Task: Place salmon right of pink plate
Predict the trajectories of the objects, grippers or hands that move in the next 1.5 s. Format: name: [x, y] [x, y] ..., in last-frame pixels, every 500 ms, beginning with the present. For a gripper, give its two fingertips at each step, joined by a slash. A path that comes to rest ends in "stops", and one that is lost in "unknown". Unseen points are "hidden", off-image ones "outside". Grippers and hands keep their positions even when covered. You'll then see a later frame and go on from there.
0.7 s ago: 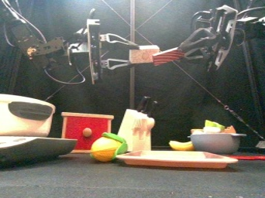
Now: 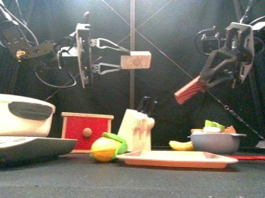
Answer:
red striped salmon piece: [190, 90] [231, 112] [245, 128] [258, 144]
speckled beige block: [136, 60] [130, 58] stops
left gripper: [131, 52]/[125, 67] [125, 50]/[119, 65] stops
right gripper: [200, 80]/[203, 88] [238, 98]/[243, 107] outside outside

